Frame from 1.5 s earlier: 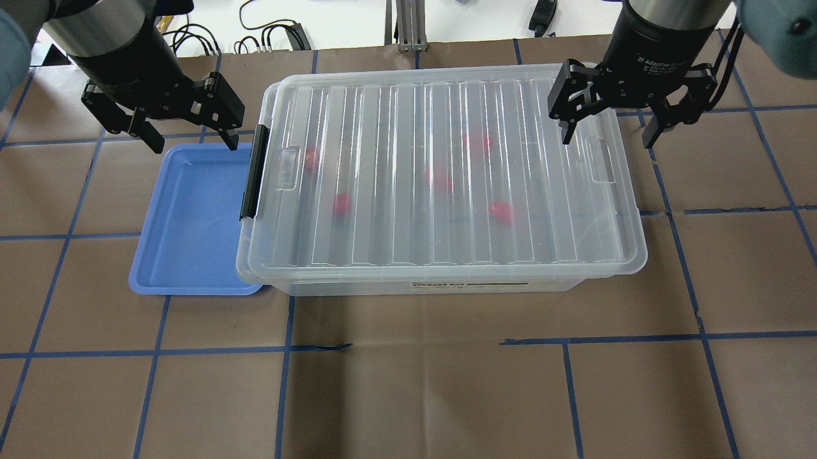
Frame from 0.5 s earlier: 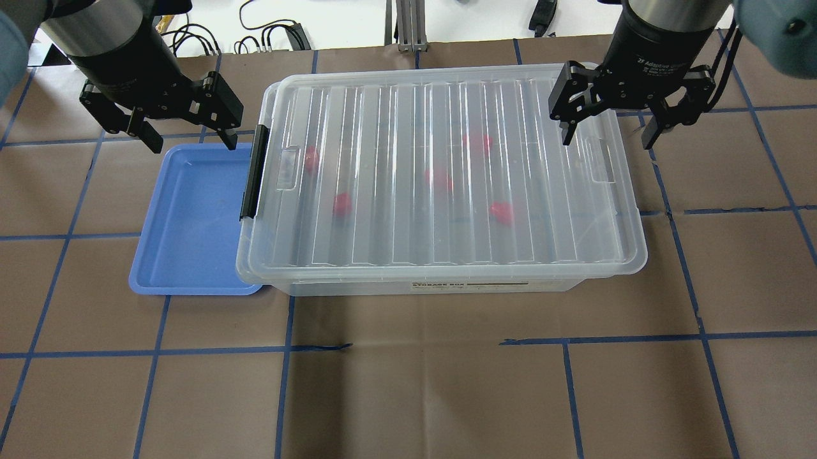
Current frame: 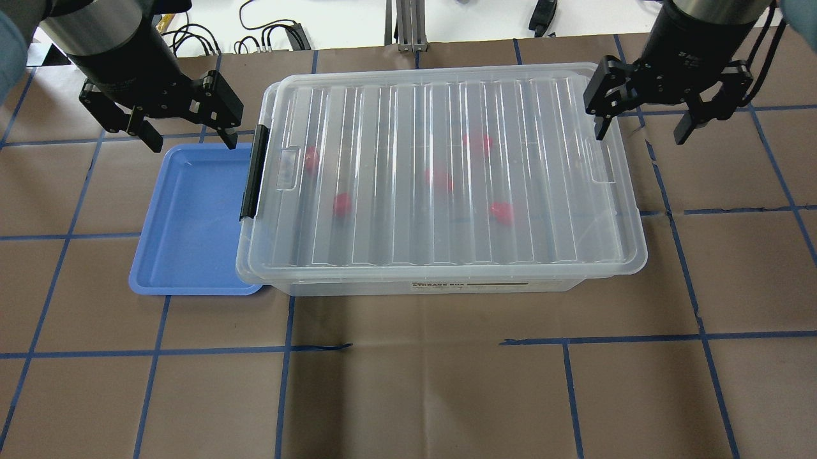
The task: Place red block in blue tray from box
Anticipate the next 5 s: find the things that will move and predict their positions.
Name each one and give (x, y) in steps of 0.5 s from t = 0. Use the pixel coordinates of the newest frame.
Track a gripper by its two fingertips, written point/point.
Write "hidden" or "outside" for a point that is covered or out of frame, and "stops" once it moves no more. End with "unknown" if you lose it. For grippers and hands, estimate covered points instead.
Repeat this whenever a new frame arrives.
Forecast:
clear plastic box lid: (444, 168) (444, 168) (444, 168) (444, 168) (466, 168) (488, 167) (530, 167) (565, 166) (581, 167) stops
robot's left gripper: (164, 147)/(232, 143) (164, 147)/(232, 144) (164, 147)/(232, 144) (164, 147)/(232, 144) (164, 148)/(232, 144) (163, 148)/(231, 144) (164, 148)/(232, 145) (176, 148)/(234, 163) (202, 148)/(240, 183) (232, 134)/(240, 182) (269, 129)/(265, 176)
robot's right gripper: (601, 136)/(674, 140) (648, 151)/(716, 157) (623, 175)/(683, 182) (616, 181)/(672, 185) (622, 183)/(678, 181) (660, 183)/(715, 179) (706, 187)/(762, 182) (745, 188)/(803, 181) (764, 187)/outside (784, 155)/outside (726, 109)/(802, 109)

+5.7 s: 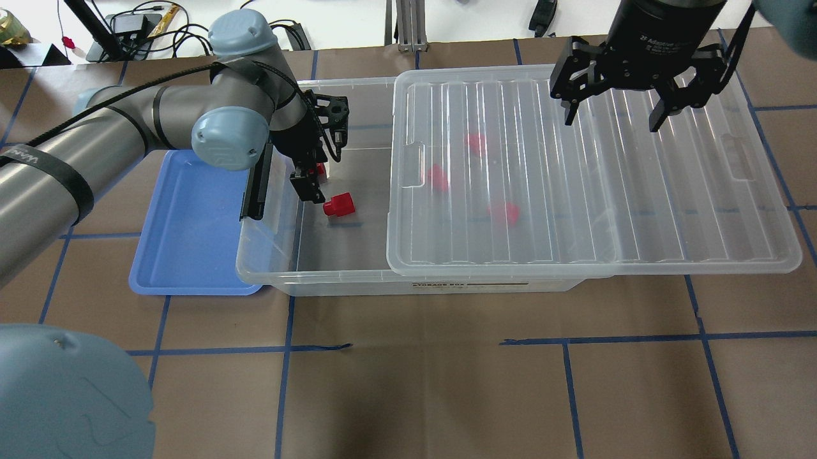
red block: (340, 205) (340, 204) (340, 204) (340, 203) (311, 180) (265, 161) (203, 166) (204, 194) (207, 203) (211, 211) (213, 218)
robot's left gripper: (321, 161)/(319, 198) (338, 174)/(335, 210) (340, 182)/(337, 215) (341, 191)/(339, 211) (330, 180)/(329, 194) (260, 150)/(259, 166) (197, 158)/(193, 173) (209, 193)/(206, 207) (216, 210)/(213, 224) (209, 188)/(200, 225) (189, 168)/(183, 207)
robot's right gripper: (572, 119)/(650, 126) (564, 124)/(640, 128) (568, 126)/(644, 130) (568, 127)/(643, 131) (568, 126)/(644, 130) (568, 126)/(643, 130) (572, 124)/(647, 127) (647, 111)/(720, 111) (751, 122)/outside (794, 155)/outside (783, 173)/outside

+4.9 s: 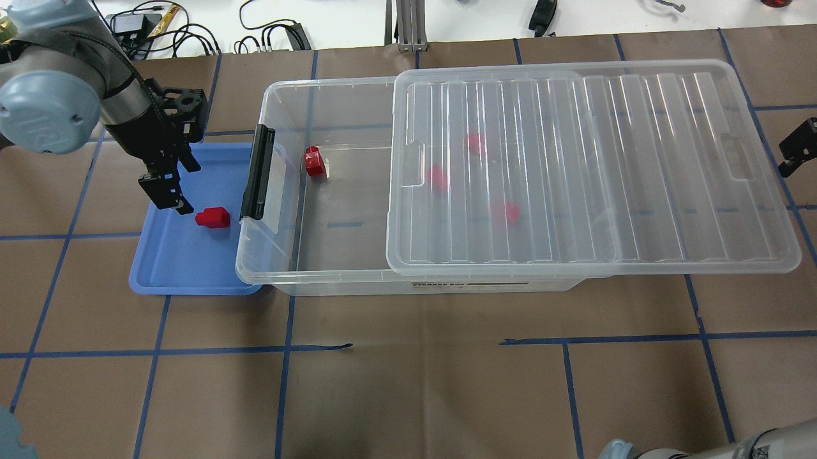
clear plastic box lid: (582, 166) (578, 166) (560, 168) (529, 170) (502, 169) (475, 168) (452, 166) stops
robot's left gripper: (195, 173)/(188, 211) (190, 156)/(185, 198) (214, 163)/(229, 203) (189, 149)/(241, 173) (174, 155)/(243, 149) (176, 171)/(246, 158) (187, 160)/(254, 151) stops
robot's right gripper: (786, 172)/outside (776, 176)/outside (753, 190)/(812, 194) (719, 195)/(775, 197) (693, 192)/(747, 190) (664, 182)/(718, 179) (639, 181)/(694, 178) (634, 182)/(689, 179) (635, 179)/(690, 176) (639, 139)/(699, 134) (606, 122)/(674, 118)

